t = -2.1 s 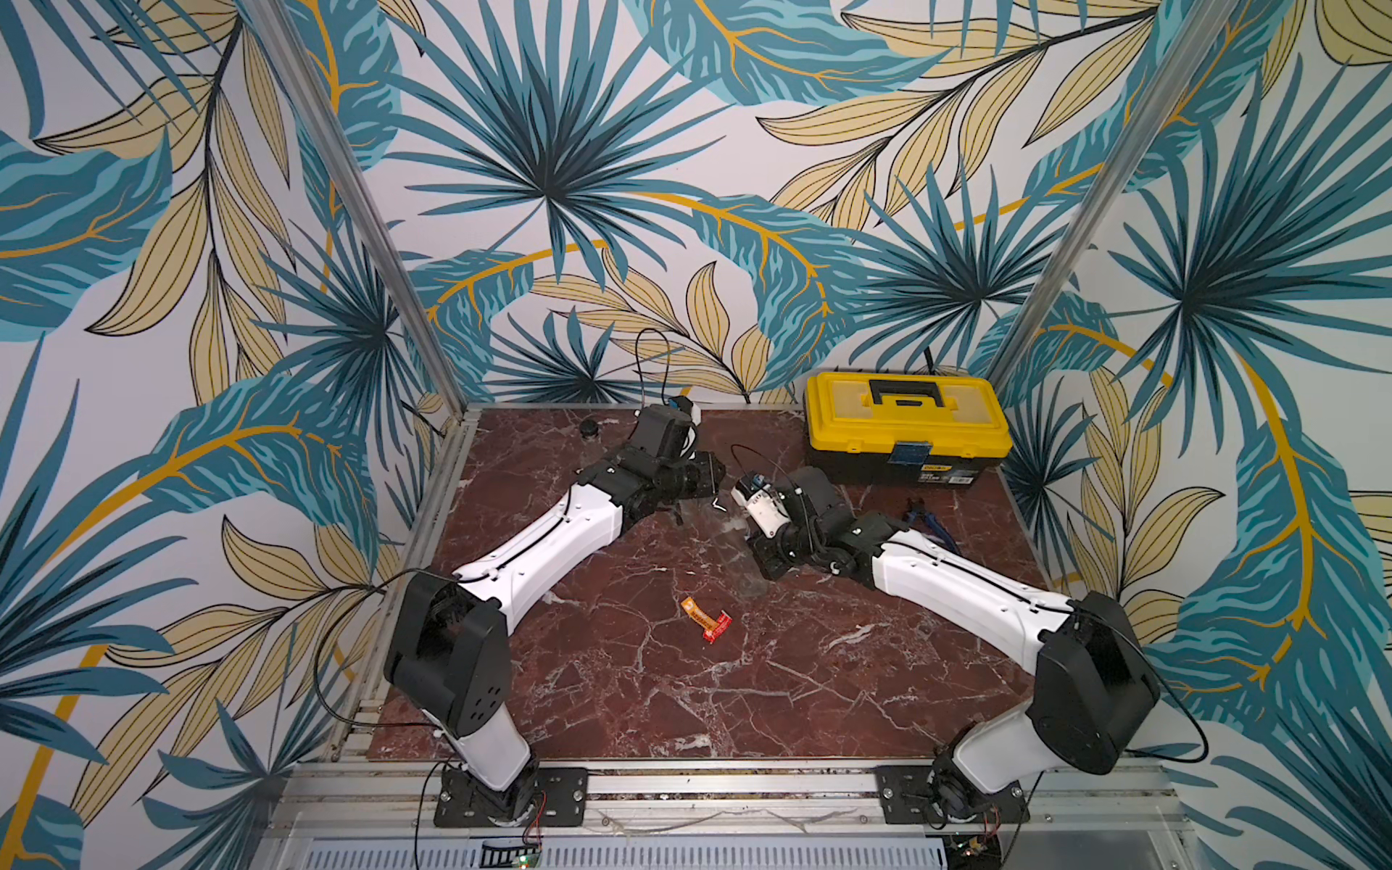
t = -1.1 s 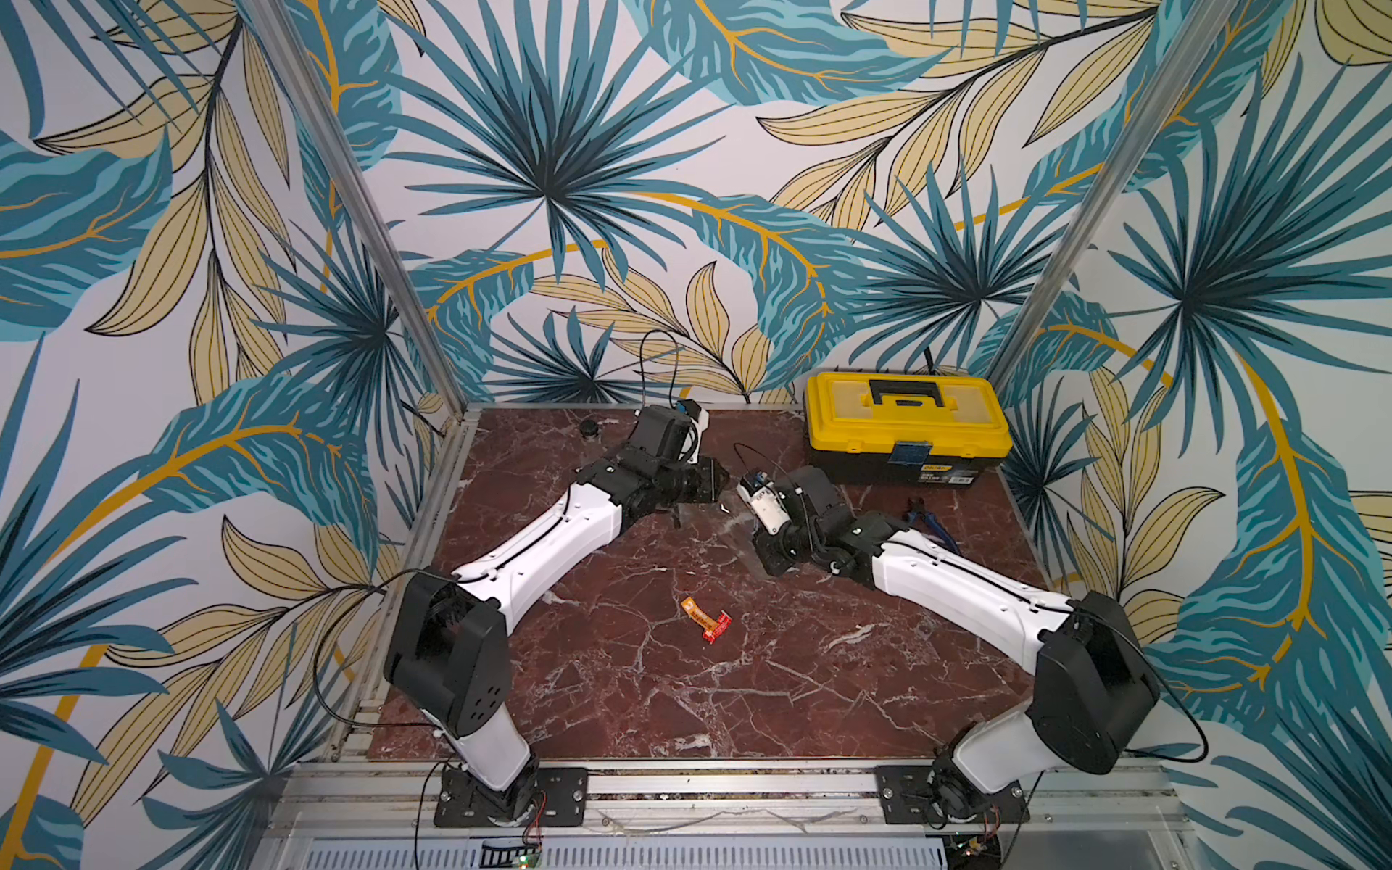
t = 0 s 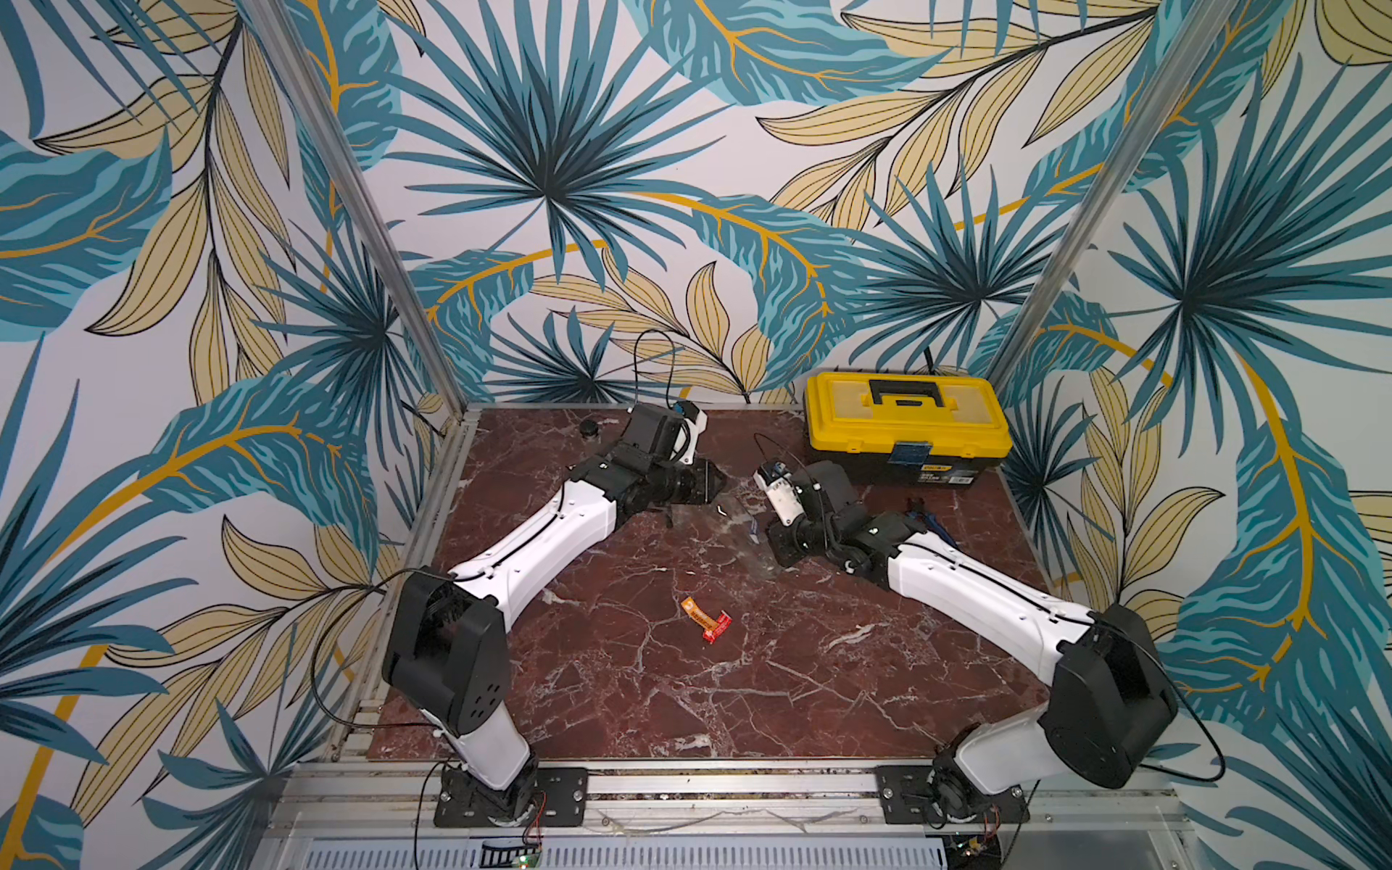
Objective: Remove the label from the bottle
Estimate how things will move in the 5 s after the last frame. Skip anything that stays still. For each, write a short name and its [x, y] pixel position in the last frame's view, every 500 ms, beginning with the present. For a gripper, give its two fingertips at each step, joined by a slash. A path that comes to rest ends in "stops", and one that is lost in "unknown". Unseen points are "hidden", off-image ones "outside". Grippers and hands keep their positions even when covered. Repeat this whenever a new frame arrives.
blue label: [753, 531] [742, 535] [734, 537] hidden hidden hidden hidden [737, 542] stops
robot's right gripper: [769, 525]/[770, 524] [752, 551]/[765, 538] [734, 567]/[746, 551] [731, 559]/[739, 549] [731, 554]/[736, 549] [734, 552]/[735, 551] [738, 550]/[738, 550] [742, 547]/[743, 547] [744, 547]/[744, 547] [750, 535]/[750, 535] [749, 539]/[750, 537]

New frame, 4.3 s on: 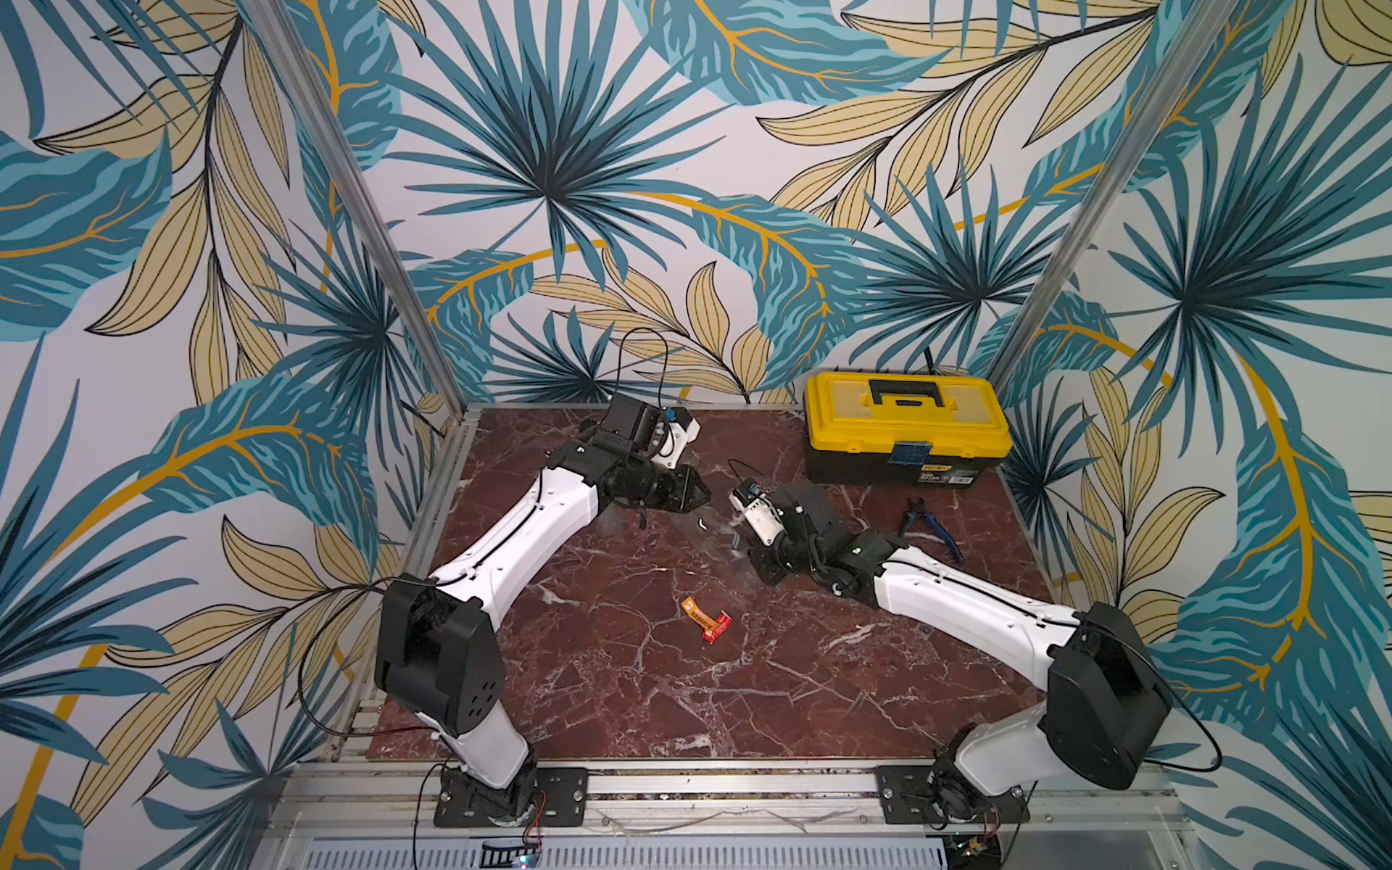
clear glass bottle with cork: [724, 555] [722, 557] [720, 559] [717, 562] [717, 569] [727, 578] [734, 588] [728, 602] [723, 611] stops
blue label: [735, 546] [733, 549] [730, 552] [728, 557] [728, 566] [739, 576] [747, 586] [741, 600] [736, 608] stops
robot's left gripper: [698, 497]/[710, 498] [697, 501]/[709, 502] [694, 504]/[706, 505] [695, 504]/[706, 505] [692, 508]/[703, 510] [700, 517]/[711, 520] [724, 514]/[735, 517] [720, 549]/[731, 551] [709, 546]/[721, 548] stops
robot's right gripper: [749, 539]/[749, 539] [750, 536]/[750, 536] [748, 540]/[751, 537] [746, 542]/[753, 535] [746, 546]/[767, 530] [755, 548]/[777, 532] [757, 565]/[779, 548] [749, 607]/[770, 588] [742, 621]/[764, 599] [745, 628]/[768, 604] [742, 649]/[762, 622]

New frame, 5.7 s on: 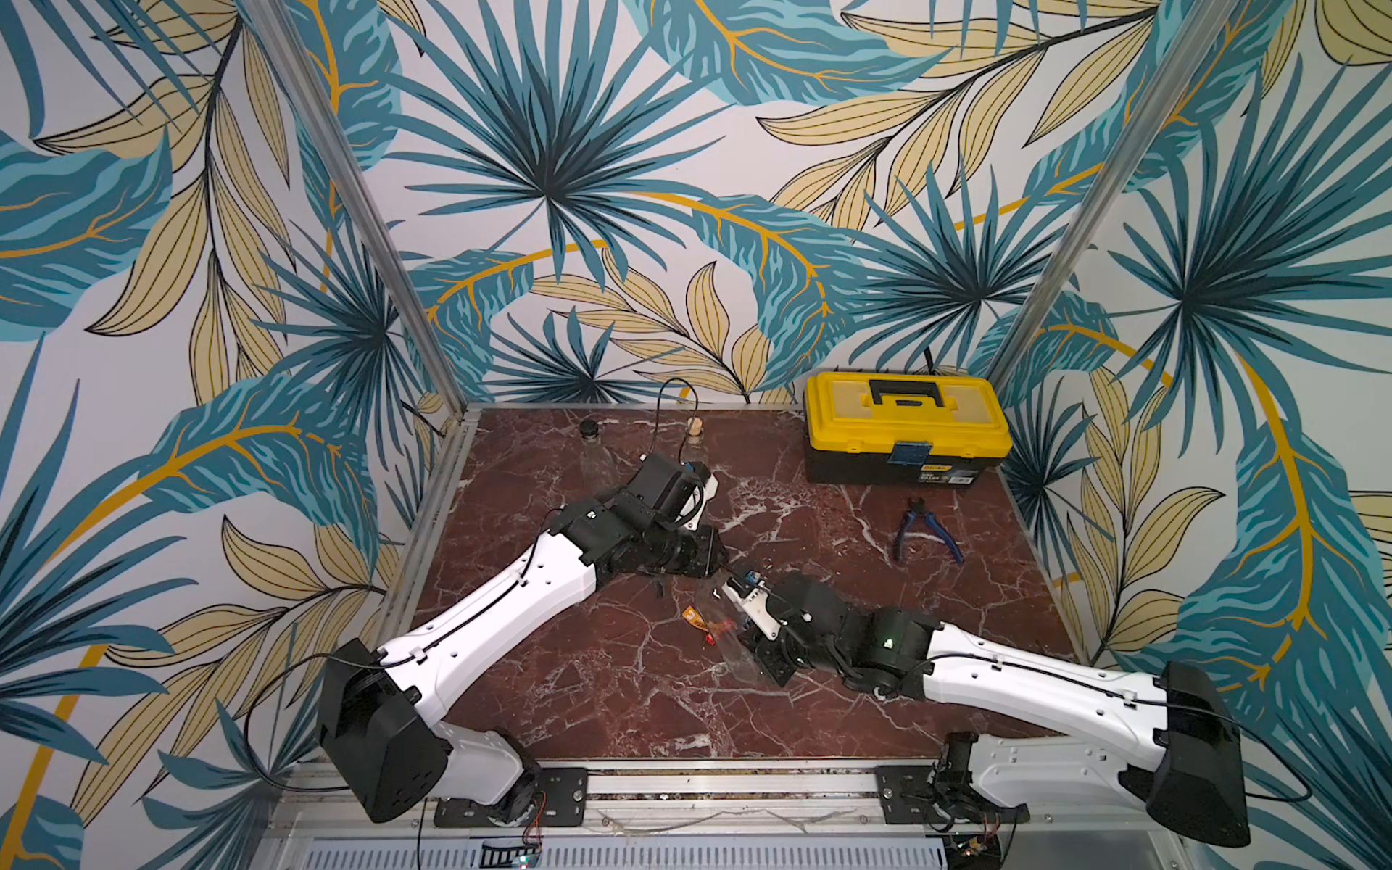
robot's left gripper: [714, 558]/[727, 560] [712, 559]/[725, 560] [712, 560]/[726, 562] [714, 563]/[727, 565] [714, 563]/[727, 565] [715, 564]/[728, 566] [716, 570]/[729, 573] [719, 575]/[732, 578] [723, 579]/[736, 583] stops
robot's right gripper: [741, 637]/[749, 627] [745, 632]/[746, 631] [747, 630]/[748, 629] [752, 624]/[752, 623] [754, 621]/[754, 620] [760, 614]/[760, 614] [767, 604]/[767, 604] [771, 600]/[771, 600] [774, 594]/[774, 594] stops

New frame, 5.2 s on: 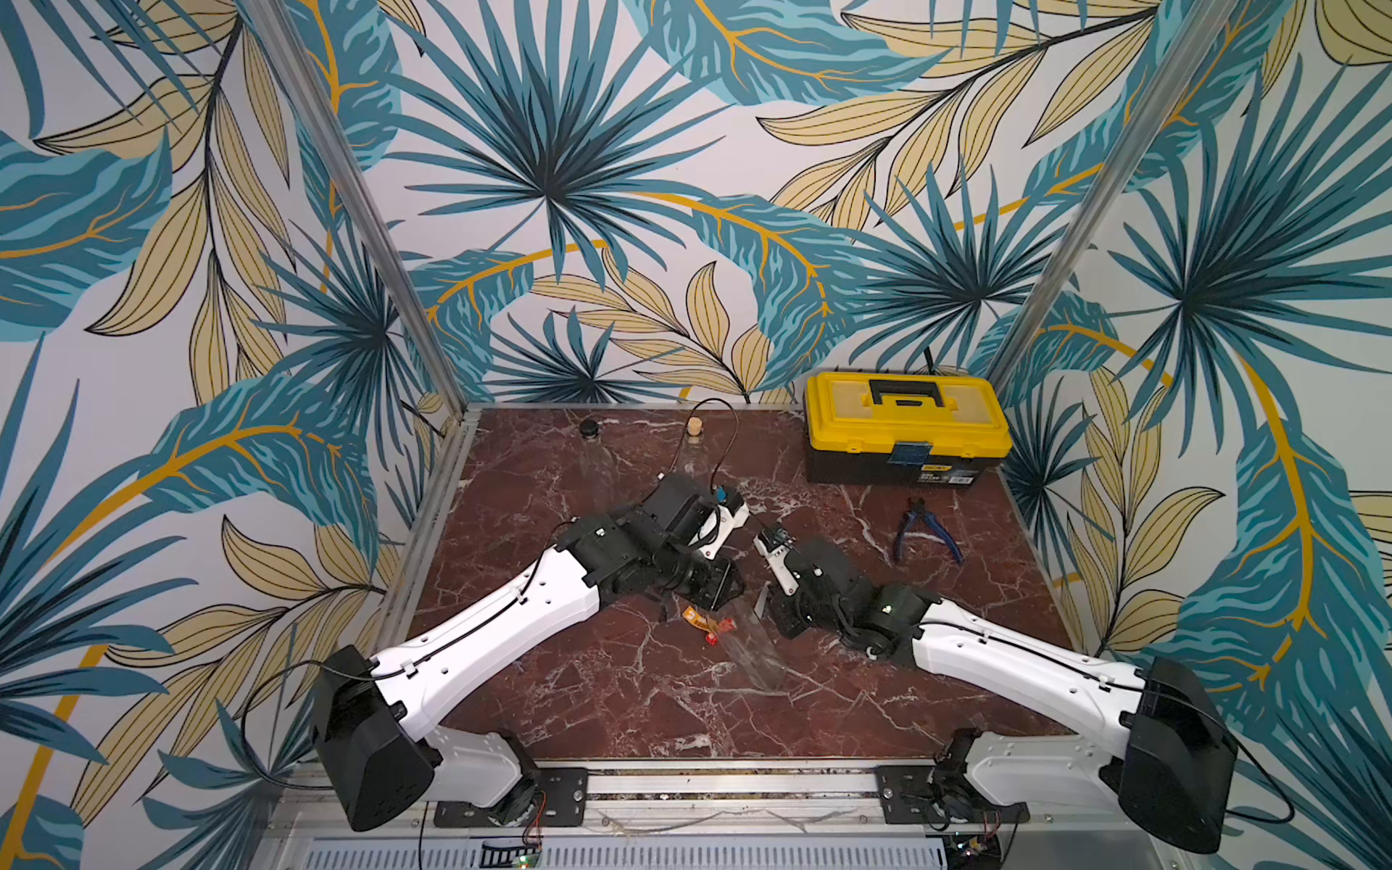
clear glass bottle with cork: [746, 642] [744, 642] [729, 635] [691, 587] [658, 543] [649, 523] stops
robot's left gripper: [730, 585]/[743, 591] [731, 586]/[744, 593] [722, 562]/[736, 568] [677, 503]/[692, 506] [646, 474]/[661, 477] [636, 455]/[652, 457] [635, 457]/[649, 458] [639, 465]/[652, 466] [633, 466]/[660, 468] [627, 459]/[658, 461] [615, 447]/[649, 448]

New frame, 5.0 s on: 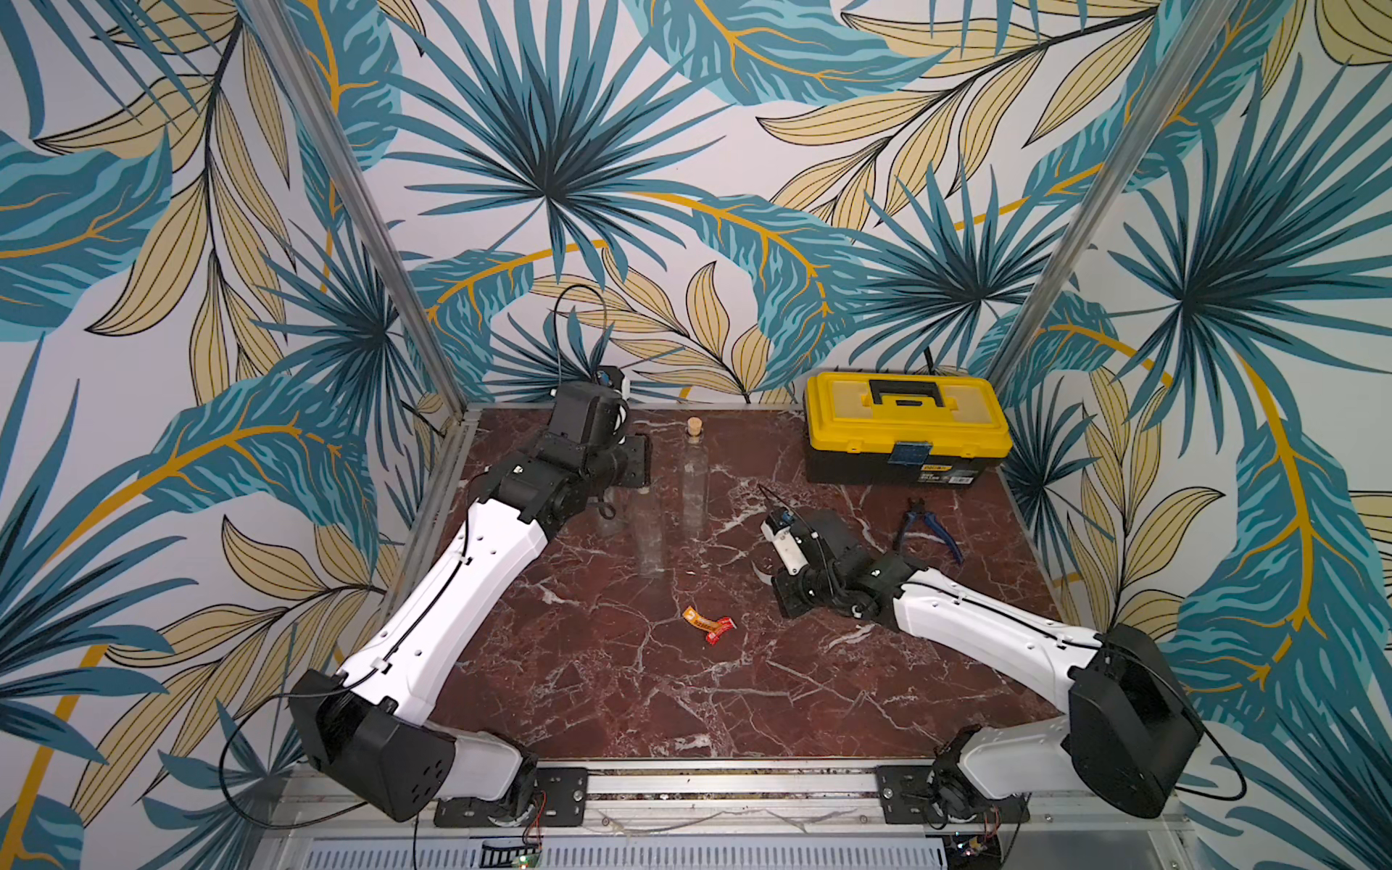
blue label: hidden [753, 599] [746, 616] [743, 622] [748, 620] [753, 618] [756, 619] [735, 658] stops
robot's left gripper: [615, 447]/[649, 448] [582, 467]/[618, 465] [583, 496]/[618, 492] [611, 504]/[646, 507] [676, 556]/[709, 566] [717, 592]/[747, 600] [735, 593]/[764, 600] [736, 604]/[764, 610] [727, 587]/[755, 592] [651, 551]/[684, 550] [562, 531]/[598, 520]
robot's right gripper: [774, 583]/[774, 583] [760, 610]/[783, 598] [753, 622]/[795, 602] [753, 626]/[796, 606] [756, 612]/[800, 594] [761, 615]/[804, 600] [762, 619]/[801, 608] [762, 615]/[800, 605] [772, 608]/[814, 598] [786, 581]/[833, 572] [800, 565]/[850, 558]

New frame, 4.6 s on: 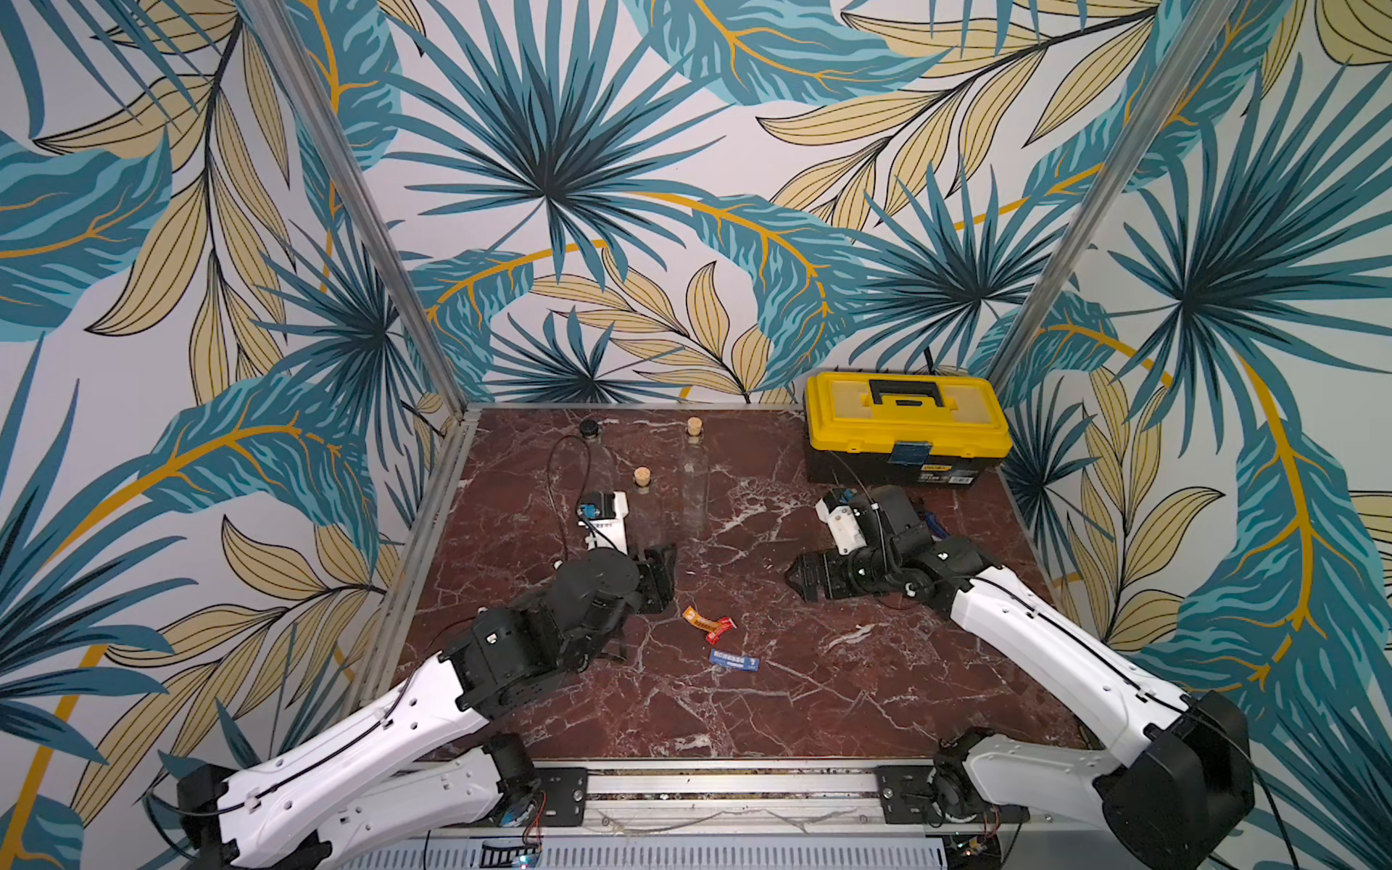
robot's left gripper: [638, 548]/[672, 546] [555, 526]/[591, 515] [537, 525]/[572, 512] [524, 518]/[560, 507] [498, 519]/[534, 508] [498, 521]/[532, 511] [509, 518]/[543, 510] [505, 515]/[556, 507] [513, 514]/[564, 509] stops
robot's right gripper: [788, 577]/[835, 568] [801, 563]/[852, 557] [812, 549]/[864, 546] [825, 524]/[877, 523] [828, 519]/[879, 518] [826, 516]/[877, 514] [829, 517]/[880, 516] [829, 508]/[880, 506] [831, 506]/[881, 504] [840, 507]/[893, 503] [867, 515]/[920, 516]

